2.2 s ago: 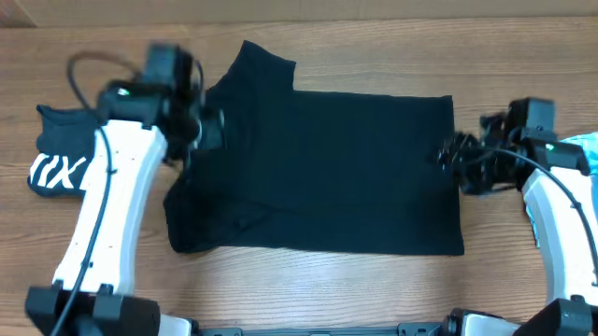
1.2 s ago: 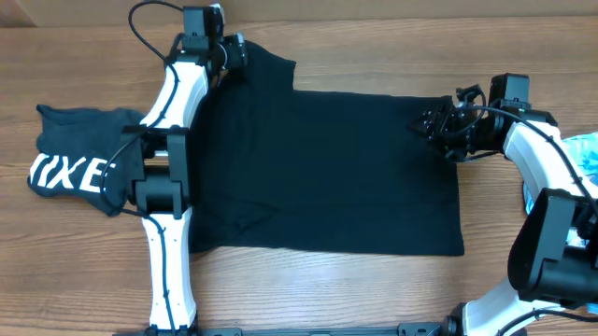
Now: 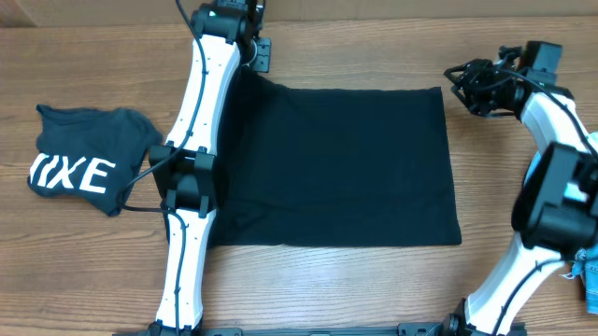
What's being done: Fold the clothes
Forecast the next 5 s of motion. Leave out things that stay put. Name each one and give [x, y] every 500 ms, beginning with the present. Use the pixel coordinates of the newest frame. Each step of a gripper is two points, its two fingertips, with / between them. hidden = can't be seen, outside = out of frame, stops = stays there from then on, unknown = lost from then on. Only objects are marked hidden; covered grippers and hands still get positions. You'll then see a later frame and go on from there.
black t-shirt: [311, 163] [311, 163] [311, 164] [313, 169] [312, 178] [312, 183] [311, 190] stops
robot's left gripper: [253, 65]/[253, 65] [256, 67]/[256, 67] [249, 77]/[249, 77] [231, 95]/[231, 95] [230, 123]/[230, 123] [227, 157]/[227, 157] [221, 172]/[221, 172] [211, 170]/[226, 173] [131, 150]/[185, 144] [227, 157]/[228, 157] [189, 141]/[213, 139]
robot's right gripper: [447, 77]/[454, 91] [433, 90]/[444, 97] [437, 99]/[437, 99] [453, 106]/[453, 107] [454, 119]/[455, 119] [452, 144]/[452, 144] [460, 169]/[460, 169] [454, 163]/[475, 172] [454, 115]/[484, 132] [439, 137]/[475, 156] [435, 184]/[459, 202]

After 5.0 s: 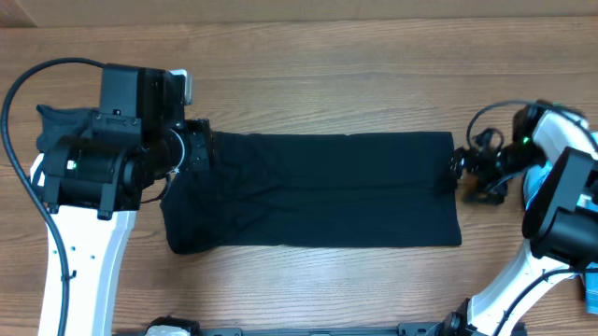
black t-shirt: [311, 190] [309, 189] [309, 189] [311, 188] [332, 188] [306, 189] [294, 189] stops
robot's left gripper: [189, 142]/[213, 139] [190, 141]/[214, 139] [196, 142]/[217, 141] [197, 144]/[217, 143] [190, 129]/[214, 128] [190, 129]/[214, 128] [190, 129]/[214, 128] [190, 129]/[214, 128] [190, 124]/[215, 123] [189, 124]/[216, 123] [184, 123]/[219, 122]
robot's right gripper: [437, 182]/[462, 200] [431, 177]/[442, 189] [432, 174]/[441, 188] [446, 183]/[446, 183] [457, 172]/[457, 172] [358, 173]/[358, 173] [322, 176]/[322, 176] [286, 167]/[313, 166] [365, 159]/[365, 159] [318, 146]/[318, 146] [304, 226]/[304, 226]

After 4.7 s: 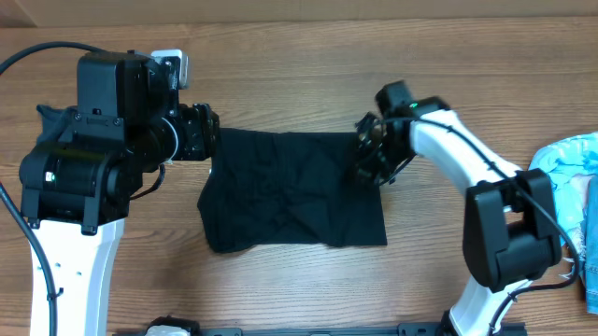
black t-shirt: [292, 189] [292, 189] [292, 189] [292, 190] [292, 190] [286, 193] [231, 186] [248, 188] [257, 185] [262, 189] [263, 189]
robot's left gripper: [187, 121]/[216, 120] [178, 127]/[219, 125] [176, 130]/[217, 128] [155, 161]/[209, 145] [199, 202]/[230, 183] [238, 185]/[252, 179] [184, 164]/[184, 164] [243, 165]/[243, 165] [279, 201]/[290, 202] [298, 183]/[319, 183] [283, 147]/[294, 147]
robot's right gripper: [344, 180]/[344, 180] [281, 243]/[281, 243] [326, 206]/[326, 206] [313, 191]/[320, 190] [373, 163]/[399, 174] [373, 166]/[398, 177] [374, 167]/[398, 177] [374, 169]/[399, 179] [374, 170]/[399, 180] [374, 174]/[399, 185] [374, 176]/[400, 186]

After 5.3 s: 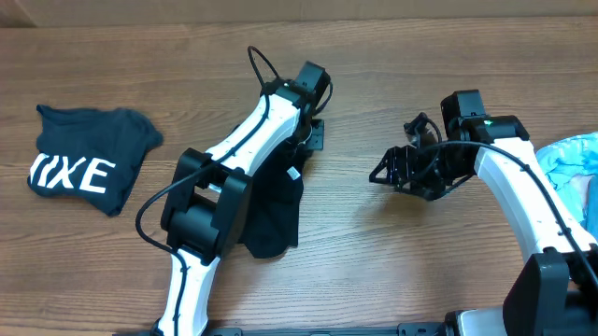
black t-shirt: [263, 189] [263, 189] [263, 189] [266, 187] [274, 186] [277, 185] [276, 185] [276, 182] [281, 179] stops
robot's left gripper: [302, 148]/[304, 148] [228, 92]/[265, 87] [200, 93]/[244, 89] [196, 92]/[242, 88] [189, 92]/[240, 93] [186, 92]/[239, 92] [186, 93]/[238, 93] [186, 91]/[239, 91] stops
robot's right gripper: [372, 178]/[396, 187] [308, 221]/[331, 214] [296, 220]/[296, 220] [302, 210]/[302, 210] [318, 200]/[339, 202] [295, 206]/[319, 217] [298, 201]/[316, 211] [317, 192]/[317, 192] [330, 188]/[353, 196] [301, 196]/[325, 211] [312, 189]/[312, 189]

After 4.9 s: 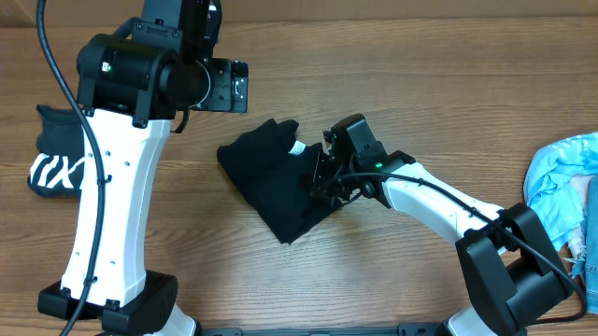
black t-shirt: [280, 178] [290, 182] [290, 182] [287, 181] [285, 174] [284, 167] [276, 161] [296, 161] [301, 161] [302, 161] [306, 152]
robot's left gripper: [185, 88]/[240, 90] [184, 97]/[237, 100] [275, 135]/[275, 135] [269, 111]/[270, 111] [285, 127]/[285, 127] [275, 128]/[275, 128] [263, 128]/[265, 128] [243, 127]/[248, 127] [229, 130]/[240, 127] [295, 219]/[317, 183] [305, 181]/[311, 169]
robot's right gripper: [303, 179]/[303, 179] [318, 188]/[344, 194] [317, 182]/[319, 182] [316, 205]/[318, 206] [304, 183]/[308, 183] [327, 223]/[328, 223] [305, 166]/[305, 166] [346, 176]/[347, 177] [341, 166]/[343, 167] stops

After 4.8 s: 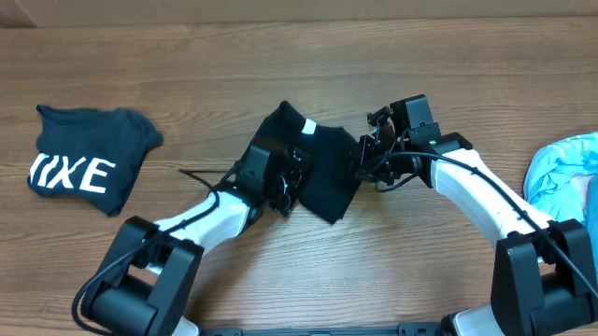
black t-shirt: [303, 161] [265, 136] [176, 116] [93, 113] [111, 145] [111, 145] [108, 149] stops
robot's left gripper: [294, 195]/[311, 160] [290, 168]/[292, 167] [123, 107]/[124, 105] [97, 118]/[97, 117] [95, 190]/[103, 163] [83, 126]/[83, 126] [103, 155]/[103, 155] [78, 167]/[79, 166] [86, 135]/[120, 125] [197, 161]/[214, 164] [119, 204]/[189, 214]
robot's right gripper: [341, 163]/[343, 165] [343, 169]/[345, 171] [343, 173]/[346, 174] [345, 178]/[347, 180] [345, 178]/[347, 179] [345, 177]/[348, 179] [346, 181]/[349, 183] [347, 184]/[350, 186] [348, 153]/[358, 154] [445, 114]/[454, 116] [439, 140]/[474, 142]

